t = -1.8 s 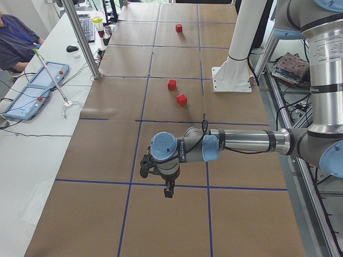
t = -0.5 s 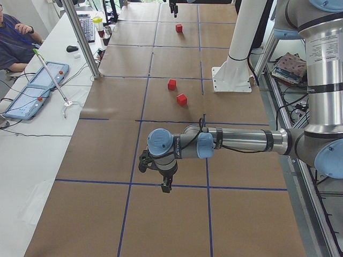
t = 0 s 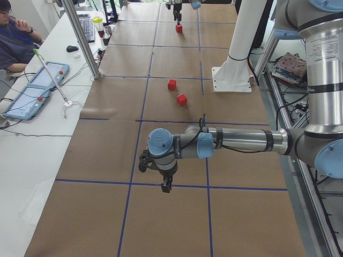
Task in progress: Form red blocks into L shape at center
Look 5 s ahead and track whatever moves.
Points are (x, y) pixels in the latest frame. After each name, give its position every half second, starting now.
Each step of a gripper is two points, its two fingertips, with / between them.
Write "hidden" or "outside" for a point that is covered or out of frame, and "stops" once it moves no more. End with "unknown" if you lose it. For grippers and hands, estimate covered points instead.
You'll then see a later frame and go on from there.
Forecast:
red block: (179, 28) (179, 28) (178, 28) (173, 30) (169, 31) (167, 41) (166, 54) (169, 62) (173, 69) (175, 75) (175, 76)
robot's right gripper: (180, 27)/(177, 24) (181, 31)/(178, 27) (183, 33)/(180, 29) (182, 34)/(180, 31) (175, 36)/(173, 33) (167, 44)/(166, 41) (169, 59)/(169, 56) (172, 73)/(173, 69) (176, 78)/(177, 73) stops

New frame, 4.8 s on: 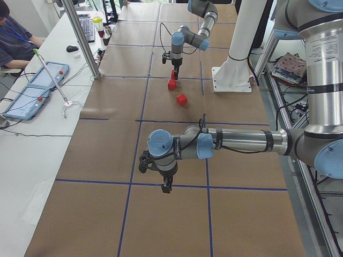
robot's left gripper: (170, 189)/(174, 170) (170, 189)/(174, 170) (170, 189)/(174, 170) (169, 189)/(174, 170) (166, 185)/(171, 166) (144, 167)/(152, 150) (140, 142)/(148, 128) (146, 115)/(154, 103) (156, 92)/(162, 81) (167, 85)/(170, 76) (169, 85)/(172, 76)
robot's right gripper: (177, 80)/(177, 76) (177, 81)/(177, 76) (177, 81)/(177, 75) (176, 79)/(176, 72) (165, 65)/(167, 59) (152, 43)/(153, 38) (157, 23)/(155, 18) (173, 8)/(170, 4) (181, 5)/(179, 0) stops

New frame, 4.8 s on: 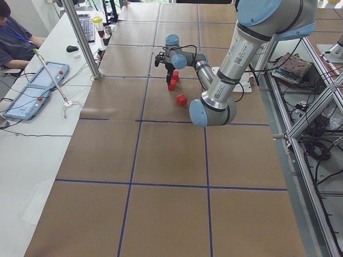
red block: (172, 85) (172, 85) (172, 85) (169, 82) (165, 79) (166, 77) (167, 74) (168, 75) stops
robot's left gripper: (169, 85)/(172, 76) (170, 86)/(173, 78) (171, 89)/(173, 81) (171, 89)/(172, 83) (165, 83)/(166, 78) (164, 79)/(165, 74) (168, 79)/(168, 75) (170, 80)/(170, 75) stops

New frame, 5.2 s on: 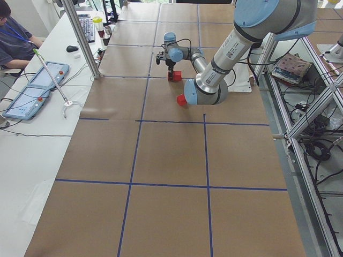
robot's left gripper: (171, 80)/(172, 76) (172, 81)/(172, 76) (170, 78)/(170, 70) (167, 76)/(168, 67) (169, 88)/(172, 79) (171, 93)/(178, 85) (174, 96)/(184, 89) (176, 97)/(186, 90) (176, 98)/(186, 92) (177, 101)/(186, 95) (178, 103)/(186, 98)

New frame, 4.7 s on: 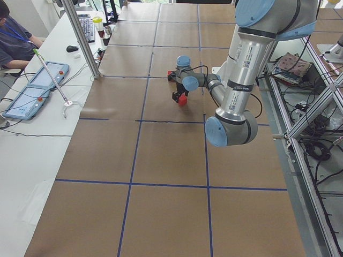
red block: (182, 100) (179, 95) (176, 91) (173, 87) (172, 84) (171, 80) stops
robot's left gripper: (177, 102)/(186, 96) (178, 102)/(185, 98) (171, 95)/(176, 90) (173, 92)/(171, 86) (176, 85)/(170, 82) (175, 81)/(168, 80) stops

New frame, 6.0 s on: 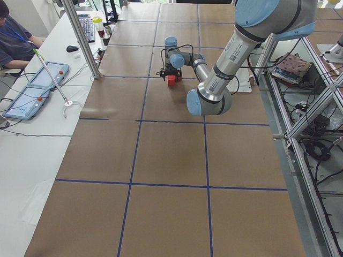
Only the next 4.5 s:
robot's left gripper: (177, 81)/(165, 81) (179, 76)/(167, 75) (181, 83)/(170, 77) (171, 107)/(167, 97) (158, 140)/(162, 127) (157, 182)/(163, 165) (162, 191)/(165, 172) (162, 189)/(164, 170) (160, 187)/(163, 168) (160, 187)/(163, 168)

